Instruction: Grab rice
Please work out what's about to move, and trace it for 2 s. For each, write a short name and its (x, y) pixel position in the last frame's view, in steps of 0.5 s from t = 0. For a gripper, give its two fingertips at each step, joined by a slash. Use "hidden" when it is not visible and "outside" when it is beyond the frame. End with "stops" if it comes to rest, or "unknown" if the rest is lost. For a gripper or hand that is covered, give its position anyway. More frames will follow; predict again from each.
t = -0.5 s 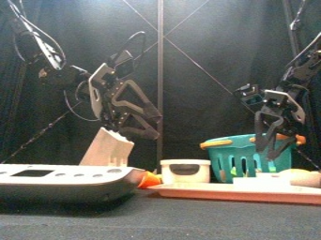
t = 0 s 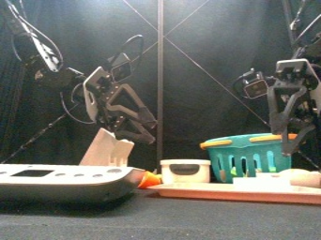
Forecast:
left gripper: (155, 126)/(153, 142) (144, 133)/(143, 149) (143, 95)/(145, 114) (137, 100)/(139, 118) (133, 103)/(135, 120)
right gripper: (276, 138)/(286, 156) (308, 122)/(319, 133) (272, 128)/(295, 140) (266, 161)/(290, 162) (262, 180)/(287, 175)

